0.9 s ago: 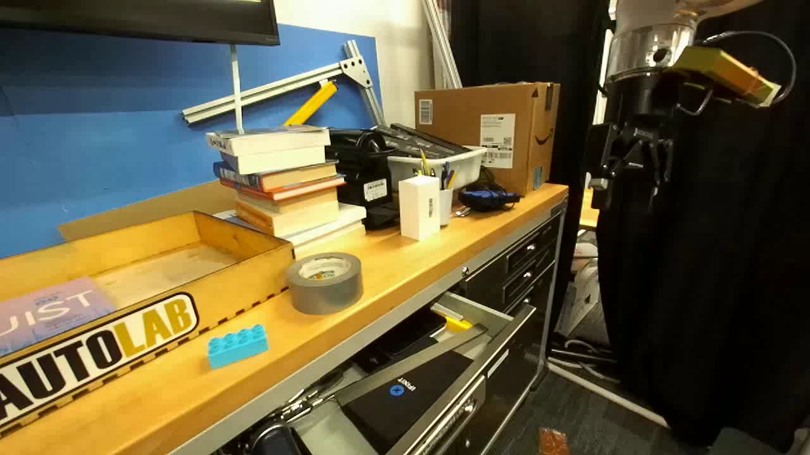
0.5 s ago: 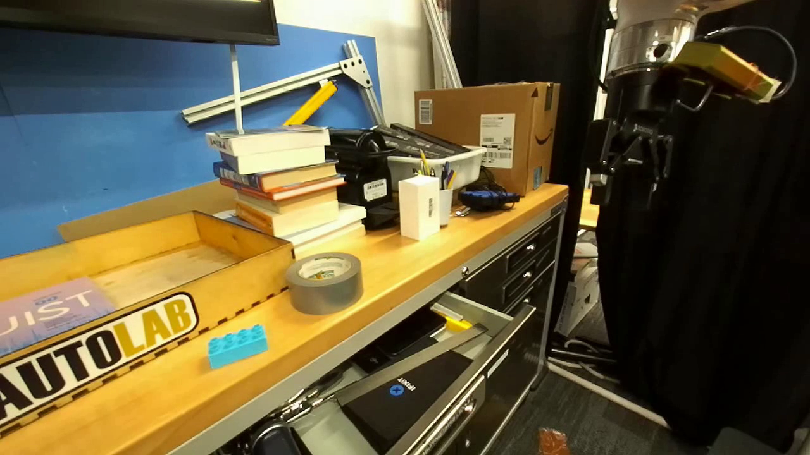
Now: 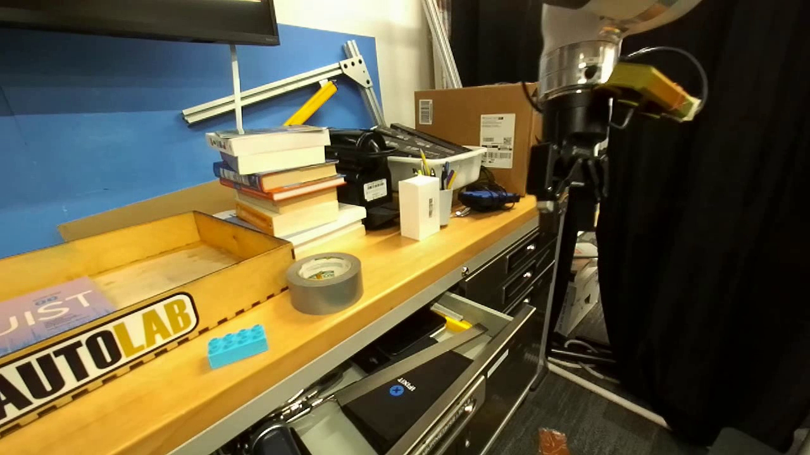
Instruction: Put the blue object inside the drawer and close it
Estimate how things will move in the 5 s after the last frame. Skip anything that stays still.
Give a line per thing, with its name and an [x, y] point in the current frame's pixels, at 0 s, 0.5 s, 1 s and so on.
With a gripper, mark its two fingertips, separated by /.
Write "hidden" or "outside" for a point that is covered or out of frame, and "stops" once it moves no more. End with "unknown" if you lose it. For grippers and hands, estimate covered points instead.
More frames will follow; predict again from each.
blue toy brick: [238, 346] [238, 346] [238, 346] [238, 346] [238, 346] [244, 343] [286, 332] [381, 317] [453, 328] [450, 359] [443, 351]
gripper: [586, 232]/[552, 235] [472, 279]/[437, 300] [381, 302]/[339, 337] [322, 317]/[274, 361] [277, 333]/[221, 385] [264, 318]/[209, 363] [299, 319]/[256, 353] [404, 303]/[365, 324] [473, 317]/[445, 333] [470, 326]/[438, 343] [507, 337]/[477, 355]

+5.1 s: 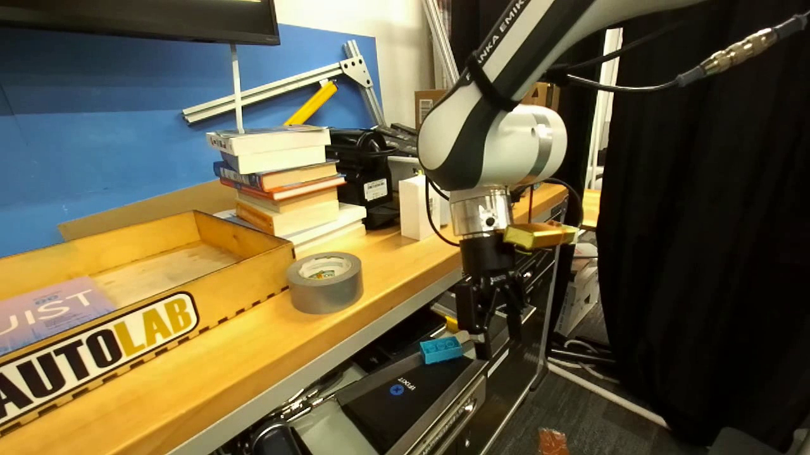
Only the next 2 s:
black-fronted metal drawer: [402, 382] [402, 382] [386, 380] [368, 378] [352, 377]
gripper: [517, 341]/[488, 360] [564, 364]/[538, 384] [521, 351]/[486, 368] [466, 330]/[428, 341] [465, 313]/[423, 316]

